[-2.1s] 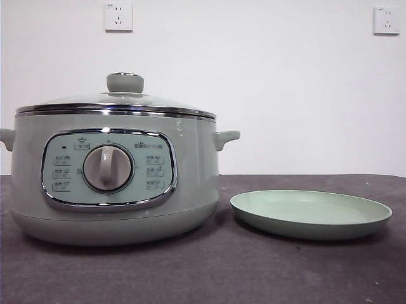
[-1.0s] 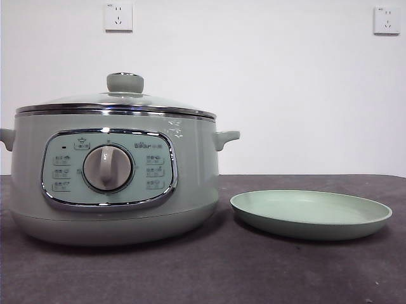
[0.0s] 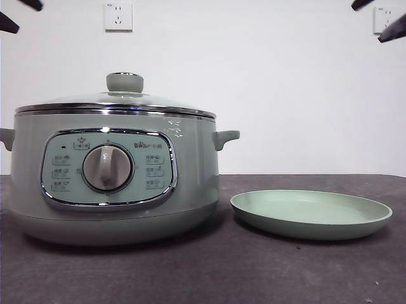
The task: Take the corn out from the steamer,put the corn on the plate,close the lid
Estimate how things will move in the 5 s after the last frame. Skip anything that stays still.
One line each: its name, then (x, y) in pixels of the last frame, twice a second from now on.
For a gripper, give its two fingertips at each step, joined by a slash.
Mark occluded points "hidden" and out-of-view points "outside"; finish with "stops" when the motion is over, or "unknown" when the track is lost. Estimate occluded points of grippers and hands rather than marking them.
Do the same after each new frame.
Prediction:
glass steamer lid: (117, 101) (117, 101) (117, 101) (116, 99) (102, 71) (71, 0) hidden hidden hidden hidden hidden
yellow corn cob: hidden hidden hidden hidden hidden hidden hidden hidden hidden (171, 92) (260, 63)
left gripper: (18, 30)/(41, 8) (76, 39)/(109, 7) (109, 80)/(147, 62) (106, 89)/(145, 85) (106, 80)/(138, 76) outside outside outside outside outside outside
right gripper: (353, 8)/(379, 40) (348, 3)/(384, 46) (349, 3)/(385, 47) (344, 3)/(380, 48) (291, 12)/(328, 55) (169, 54)/(209, 82) (121, 114)/(164, 126) (112, 156)/(149, 158) (122, 147)/(150, 141) (155, 103)/(175, 88) (242, 78)/(262, 60)

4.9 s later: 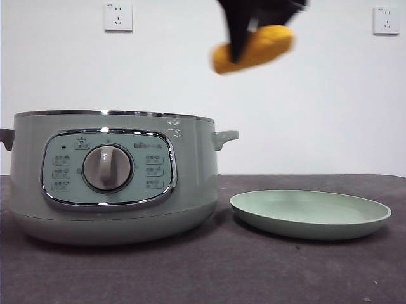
glass steamer lid: hidden hidden hidden hidden (71, 0) (74, 27) (100, 71) (114, 94) (113, 96) stops
yellow corn cob: (252, 49) (290, 117) (300, 186) (322, 201) (322, 205) stops
left gripper: outside outside outside outside outside outside (91, 50)/(128, 49) (108, 82)/(143, 80) (107, 86)/(143, 85) (105, 88)/(148, 85) (91, 31)/(134, 14)
right gripper: (235, 63)/(254, 46) (272, 133)/(293, 116) (282, 198)/(307, 183) (301, 212)/(331, 198) (290, 213)/(337, 205) (292, 132)/(339, 135) (309, 64)/(358, 74) (313, 52)/(361, 63) (313, 52)/(362, 63) (313, 53)/(362, 63) (319, 49)/(366, 61)

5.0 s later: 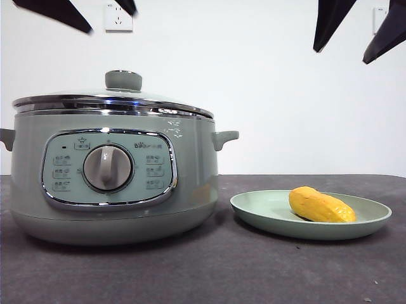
right gripper: (317, 51)/(365, 63) (356, 0)/(377, 10) (391, 0)/(395, 24) (404, 12)/(398, 28) (405, 13)/(398, 30) (405, 15)/(400, 32) (405, 15)/(400, 32) (405, 15)/(400, 32) outside outside outside

